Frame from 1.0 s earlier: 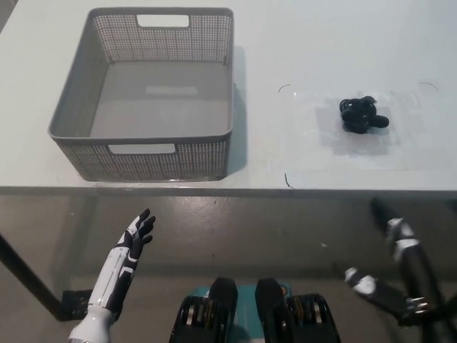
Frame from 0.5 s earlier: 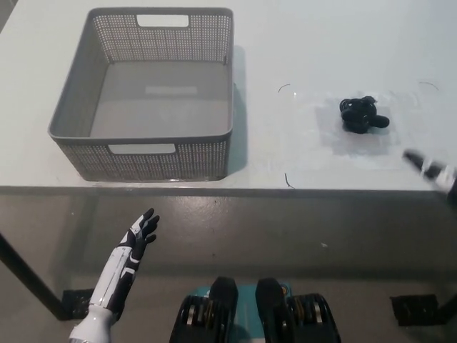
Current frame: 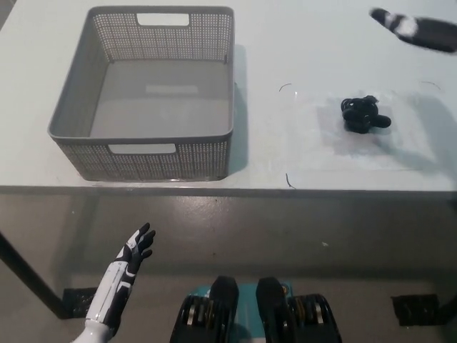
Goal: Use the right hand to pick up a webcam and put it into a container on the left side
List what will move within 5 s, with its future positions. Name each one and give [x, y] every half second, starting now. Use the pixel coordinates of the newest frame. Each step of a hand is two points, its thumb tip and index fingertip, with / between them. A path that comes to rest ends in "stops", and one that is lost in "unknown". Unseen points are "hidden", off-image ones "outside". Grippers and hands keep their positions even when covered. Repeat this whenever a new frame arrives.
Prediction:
black webcam with bundled cable: [363, 115] [367, 115] [366, 114] [365, 114] [365, 114] [365, 114] [365, 114] [368, 108] [368, 81] hidden hidden
left robot hand: [151, 252]/[154, 232] [149, 259]/[152, 239] [149, 263]/[151, 243] [149, 262]/[152, 242] [149, 259]/[152, 239] [149, 256]/[152, 237] [148, 252]/[151, 233] [149, 244]/[152, 225] [150, 239]/[153, 220] [151, 234]/[154, 215] [152, 234]/[155, 214]
right robot hand: [371, 12]/[439, 0] [330, 45]/[367, 1] [330, 81]/[355, 30] [343, 100]/[367, 54] [336, 106]/[360, 60] [328, 120]/[350, 76] [339, 135]/[359, 96] [352, 119]/[362, 92] [350, 92]/[361, 69] [418, 23]/[428, 12] outside

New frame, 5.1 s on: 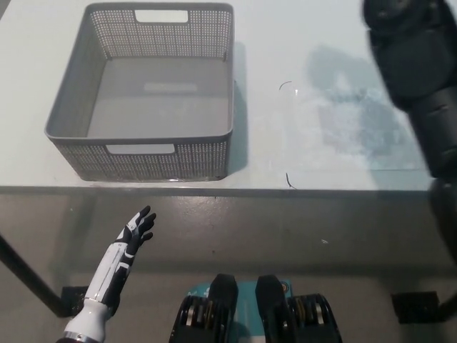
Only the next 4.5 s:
black webcam with bundled cable: hidden hidden [176, 13] [184, 41] [184, 79] [188, 106] [198, 99] stops
left robot hand: [152, 234]/[155, 214] [154, 237]/[158, 217] [157, 232]/[162, 213] [160, 227]/[166, 208] [165, 225]/[173, 207] [167, 226]/[176, 209] [168, 228]/[176, 211] [168, 231]/[176, 214] [167, 232]/[175, 214] [167, 224]/[173, 204]
right robot hand: outside outside [161, 23]/[170, 0] [169, 54]/[178, 24] [172, 83]/[181, 44] [176, 63]/[193, 24] [221, 21]/[256, 0] [286, 11]/[339, 0] [366, 174]/[401, 101] [328, 260]/[355, 198]

